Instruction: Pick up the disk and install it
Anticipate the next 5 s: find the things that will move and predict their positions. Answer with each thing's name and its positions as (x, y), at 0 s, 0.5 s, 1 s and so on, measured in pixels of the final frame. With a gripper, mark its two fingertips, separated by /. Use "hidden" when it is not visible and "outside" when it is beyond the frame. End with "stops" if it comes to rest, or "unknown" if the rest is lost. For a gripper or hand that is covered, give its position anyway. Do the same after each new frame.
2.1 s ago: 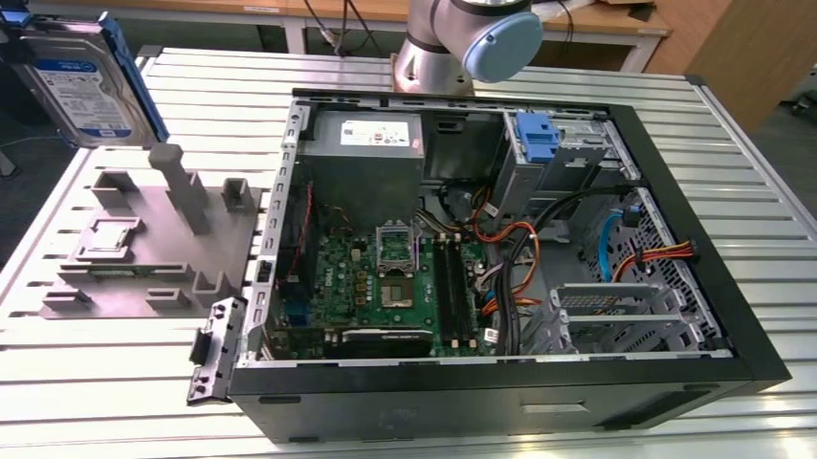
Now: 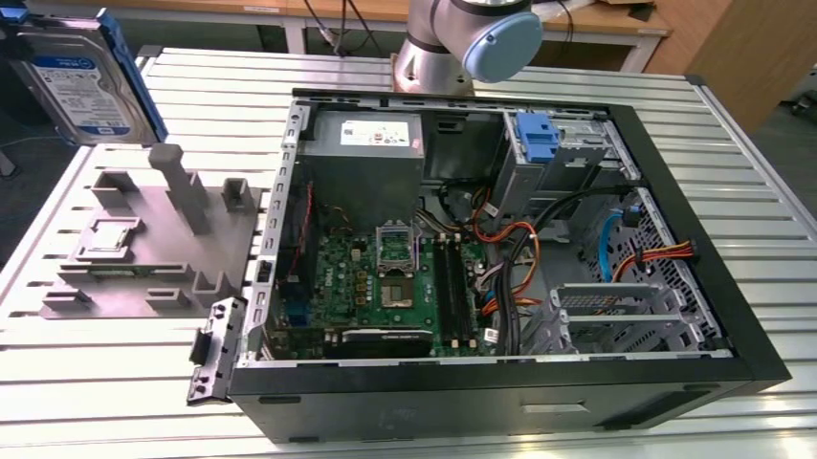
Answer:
hard disk in blue caddy: (88, 79) (87, 77) (85, 74) (84, 72) (82, 70) (81, 68) stops
gripper: (33, 43)/(19, 58) (31, 40)/(17, 56) (29, 37)/(15, 53) (27, 34)/(13, 49) (25, 31)/(11, 47) (24, 29)/(10, 45) (23, 28)/(9, 43) stops

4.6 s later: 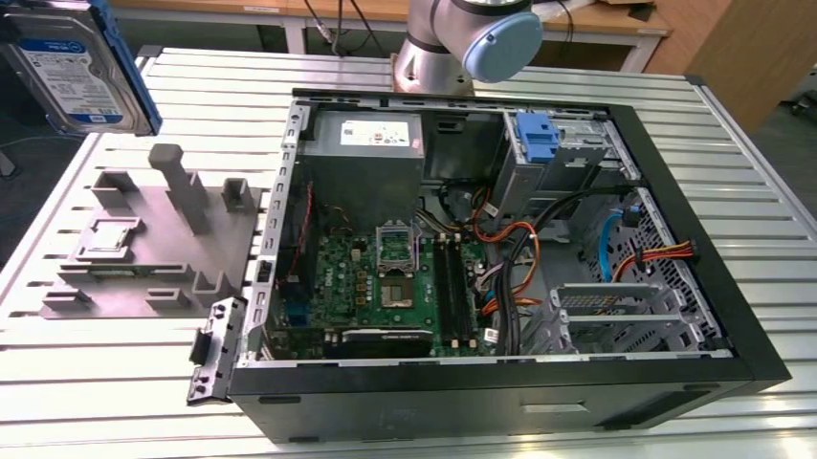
hard disk in blue caddy: (78, 65) (77, 63) (76, 60) (74, 58) (73, 55) (71, 52) (69, 50) stops
gripper: (22, 26)/(7, 41) (19, 22)/(4, 38) (17, 19)/(2, 34) (14, 15)/outside (12, 12)/outside (10, 9)/outside (8, 6)/outside (8, 5)/outside stops

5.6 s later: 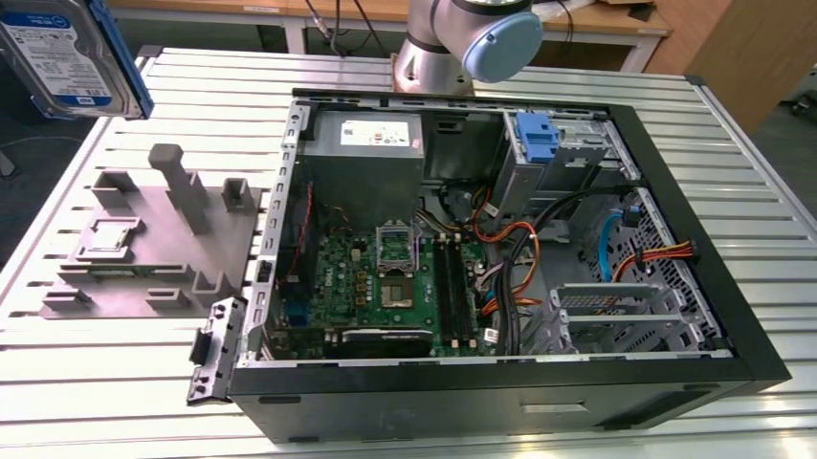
hard disk in blue caddy: (66, 46) (59, 33) (54, 25) (53, 23) (52, 22) (46, 11) (45, 11) (43, 8) (41, 5) stops
gripper: (4, 0)/outside outside outside outside outside outside outside outside outside outside outside

